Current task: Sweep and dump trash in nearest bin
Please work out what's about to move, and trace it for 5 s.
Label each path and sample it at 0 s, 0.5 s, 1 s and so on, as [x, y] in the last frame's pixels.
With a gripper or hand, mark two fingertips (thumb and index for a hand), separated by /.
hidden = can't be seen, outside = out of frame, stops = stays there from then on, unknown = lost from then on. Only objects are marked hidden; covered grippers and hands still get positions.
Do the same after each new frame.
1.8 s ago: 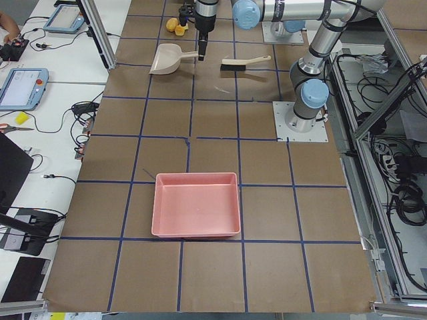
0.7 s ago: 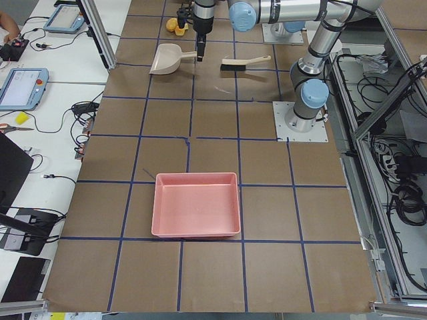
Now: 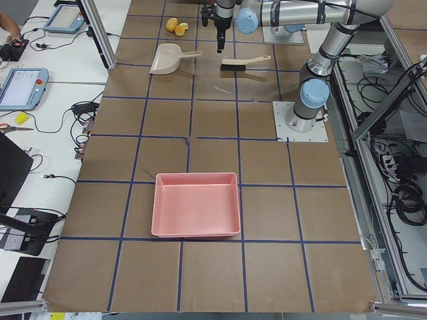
beige hand brush with black bristles: [241, 63] [241, 63] [241, 63] [241, 63] [241, 63] [241, 63] [241, 63] [241, 63] [241, 63] [240, 62] [234, 55]
robot's left gripper: [219, 53]/[218, 40] [232, 54]/[231, 41] [241, 56]/[240, 44] [245, 60]/[244, 49] [247, 63]/[246, 52] [252, 62]/[251, 52] [256, 64]/[256, 53] [258, 66]/[257, 56] [257, 65]/[257, 56] [257, 64]/[257, 59] [256, 60]/[256, 57]

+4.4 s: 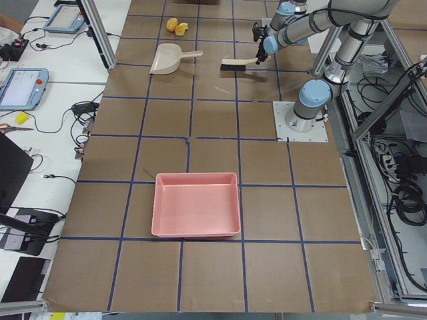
beige hand brush with black bristles: [241, 63] [236, 56] [230, 50] [225, 43] [205, 56] [196, 64] [191, 71] [190, 70] [190, 69] [190, 68] [186, 55]
beige dustpan: [169, 58] [169, 58] [169, 58] [169, 58] [169, 58] [169, 58] [169, 58] [169, 60] [168, 55] [164, 39] [167, 24]
robot's left gripper: [257, 65]/[257, 58] [256, 61]/[256, 58] [255, 55]/[255, 52] [245, 44]/[245, 41] [223, 56]/[223, 53] [211, 70]/[211, 66] [210, 71]/[210, 67] [210, 70]/[210, 66] [209, 70]/[210, 67] [210, 69]/[210, 65] [207, 60]/[208, 56]
robot's right gripper: outside outside outside [198, 14]/[198, 6] [195, 38]/[195, 30] [193, 53]/[193, 44] [192, 60]/[193, 50] [193, 61]/[193, 53] [192, 59]/[192, 55] [188, 37]/[188, 33] [193, 1]/outside

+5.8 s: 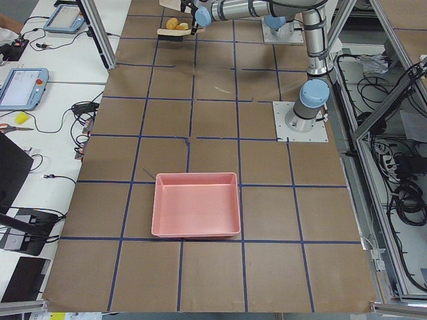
beige hand brush with black bristles: [179, 33] [178, 34] [179, 30] [181, 24] [183, 17] [180, 19] [175, 25] [173, 31] [182, 43] [200, 49] [220, 54]
beige dustpan: [173, 1] [175, 4] [176, 7] [177, 10] [179, 13] [179, 14] [178, 14] [178, 14] hidden hidden hidden
orange-brown toy potato: [172, 25] [172, 25] hidden hidden hidden hidden hidden [174, 14] hidden hidden hidden
yellow sponge piece: [179, 31] [179, 30] hidden hidden hidden hidden hidden [174, 18] hidden hidden hidden
robot's left gripper: [193, 36]/[193, 32] [191, 36]/[191, 32] [190, 35]/[191, 32] [195, 30]/[195, 27] [198, 21]/[198, 18] [198, 8]/[198, 5] [195, 15]/[195, 12] [184, 34]/[185, 31] [196, 44]/[197, 41] [220, 52]/[221, 49] [242, 54]/[242, 50]

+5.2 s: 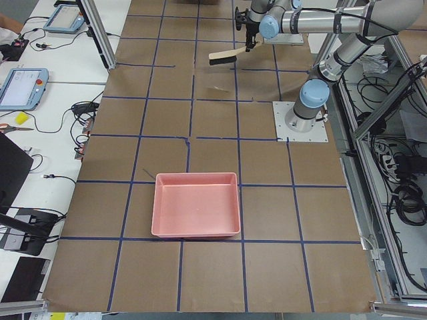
beige hand brush with black bristles: [230, 56] [230, 58] [228, 56] [226, 55] [228, 57] [230, 59] [234, 60] [237, 61] stops
beige dustpan: hidden hidden hidden hidden hidden hidden hidden [181, 2] [174, 8] [167, 14] [163, 21]
robot's left gripper: [247, 53]/[246, 49] [248, 56]/[247, 53] [246, 59]/[245, 55] [244, 56]/[243, 52] [244, 57]/[244, 53] [248, 62]/[248, 59] [253, 62]/[253, 58] [254, 61]/[254, 57] stops
robot's right gripper: outside outside outside outside outside outside outside outside outside [187, 6]/[186, 2] [184, 15]/[184, 12]

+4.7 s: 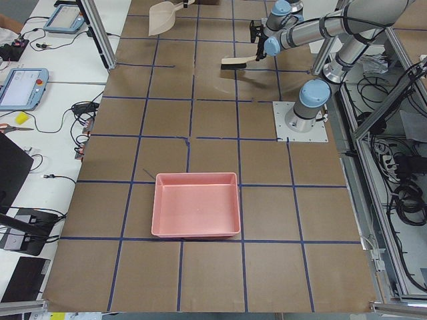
beige dustpan: [164, 16] [163, 23] [162, 31] [163, 39] [165, 48] [167, 56] [168, 60] [169, 61] stops
robot's left gripper: [257, 61]/[257, 58] [257, 62]/[257, 58] [256, 63]/[256, 59] [256, 63]/[256, 60] [256, 63]/[256, 60] [256, 64]/[256, 61] [256, 64]/[256, 59] [256, 63]/[256, 52] [251, 51]/[253, 41] [248, 43]/[252, 33] [241, 43]/[246, 33]
robot's right gripper: [186, 9]/[185, 6] [183, 16]/[183, 13] [186, 23]/[186, 20] [187, 37]/[186, 34] [188, 45]/[188, 41] [190, 51]/[190, 48] [191, 55]/[191, 51] [191, 56]/[191, 53] [192, 58]/[192, 54] [192, 61]/[192, 53] [187, 50]/[187, 40]

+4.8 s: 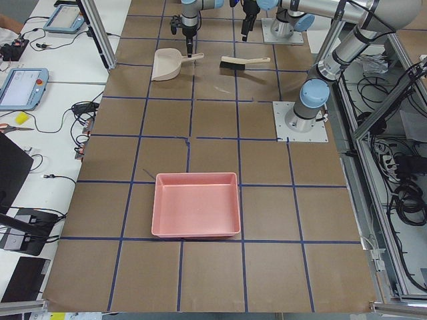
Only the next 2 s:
human hand: outside outside outside [5, 90]/[17, 93] [19, 84]/[27, 86]
robot's left gripper: [244, 42]/[249, 32] [234, 49]/[240, 38] [222, 60]/[227, 48] [206, 63]/[210, 49] [203, 62]/[208, 48]
robot's right gripper: [190, 58]/[190, 47] [188, 31]/[189, 21] [201, 3]/outside outside outside

